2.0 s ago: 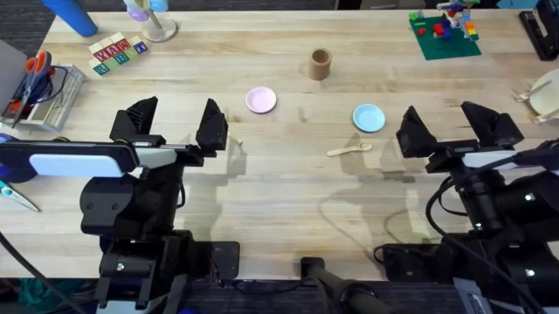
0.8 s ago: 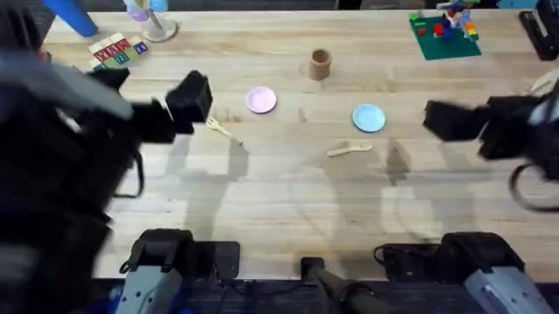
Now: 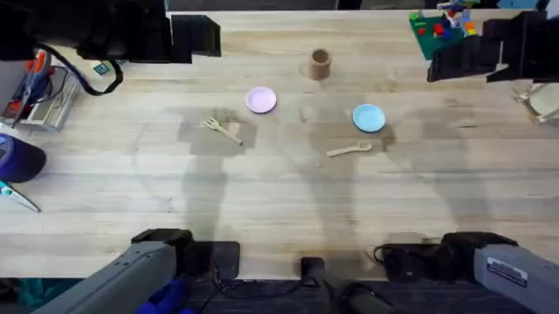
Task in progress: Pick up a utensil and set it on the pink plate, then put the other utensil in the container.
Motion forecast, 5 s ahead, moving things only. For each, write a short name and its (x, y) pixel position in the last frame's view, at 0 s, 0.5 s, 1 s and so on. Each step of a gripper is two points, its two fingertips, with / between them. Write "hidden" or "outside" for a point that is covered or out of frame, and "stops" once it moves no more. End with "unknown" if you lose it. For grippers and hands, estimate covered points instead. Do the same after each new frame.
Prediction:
wooden fork: (223, 131) (223, 131) (223, 131) (223, 131) (223, 131) (223, 131) (221, 132) (219, 134) (224, 116) (232, 85) (245, 75)
robot's left gripper: (143, 47)/(199, 46) (144, 47)/(199, 46) (147, 65)/(199, 51) (166, 111)/(208, 86) (188, 133)/(224, 109) (190, 137)/(223, 115) (202, 139)/(222, 126) (213, 132)/(213, 132) (207, 111)/(207, 111) (213, 72)/(213, 72) (244, 73)/(244, 73)

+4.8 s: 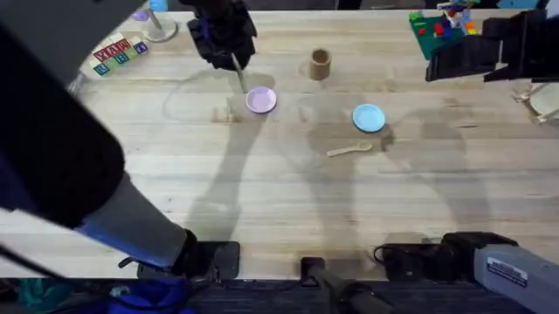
wooden fork: (238, 67) (256, 87) (260, 92) (261, 94) stops
robot's left gripper: (231, 64)/(231, 64) (251, 82)/(251, 82) (255, 88)/(255, 88) (255, 87)/(255, 87) (256, 91)/(256, 91) (255, 92)/(260, 91) (240, 97)/(274, 85) (226, 86)/(262, 72) (214, 57)/(255, 49) (206, 47)/(251, 44) (183, 55)/(230, 53)
robot's right gripper: (426, 73)/(478, 73) (426, 73)/(478, 73) (426, 73)/(478, 73) (426, 73)/(478, 73) (426, 73)/(478, 73) (426, 73)/(478, 73) (426, 73)/(478, 73) (426, 73)/(478, 73) (426, 69)/(477, 76) (426, 66)/(477, 78) (400, 70)/(446, 100)

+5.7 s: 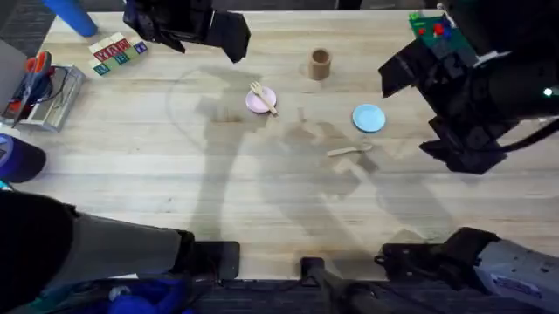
wooden spoon: (350, 150) (350, 150) (350, 150) (350, 150) (350, 150) (350, 150) (350, 150) (350, 150) (350, 149) (352, 142) (362, 124)
robot's right gripper: (387, 92)/(421, 139) (385, 91)/(416, 139) (359, 98)/(393, 136) (339, 111)/(375, 138) (327, 123)/(356, 152) (340, 121)/(363, 154) (339, 128)/(361, 159) (341, 134)/(356, 156) (348, 144)/(349, 145) (349, 145)/(349, 145) (357, 124)/(357, 124)

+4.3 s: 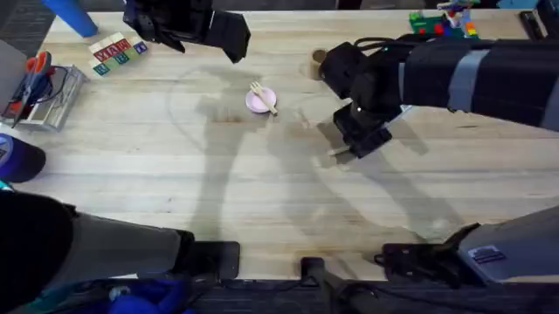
wooden spoon: (350, 147) (355, 134) (374, 109) (413, 31) (389, 3) (365, 3) (347, 12) (332, 19) (327, 22) (323, 27) (321, 34)
robot's left gripper: (180, 47)/(227, 54) (180, 47)/(227, 54) (180, 43)/(227, 50) outside/(241, 17) (250, 22)/(266, 48) (258, 10)/(269, 41) (260, 15)/(270, 45) (260, 15)/(270, 45) (266, 29)/(274, 55) stops
robot's right gripper: (349, 145)/(349, 145) (353, 131)/(353, 132) (372, 105)/(372, 105) (409, 23)/(409, 23) outside outside outside (323, 18)/(323, 18) (320, 20)/(320, 20) (319, 24)/(319, 24) (316, 26)/(316, 26)

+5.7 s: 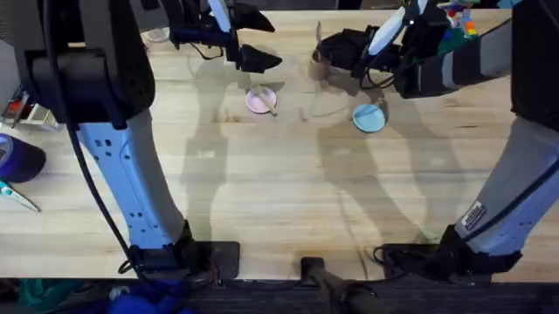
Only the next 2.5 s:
wooden spoon: (319, 44) (317, 49) (315, 53) stops
robot's left gripper: (268, 28)/(275, 54) (268, 28)/(275, 54) (268, 28)/(275, 54) (267, 28)/(274, 53) (245, 27)/(262, 44) outside/(238, 17)
robot's right gripper: (314, 43)/(314, 43) (314, 43)/(315, 42) (307, 57)/(322, 32) (307, 54)/(322, 31) (312, 28)/(330, 6) (343, 15)/(365, 5)

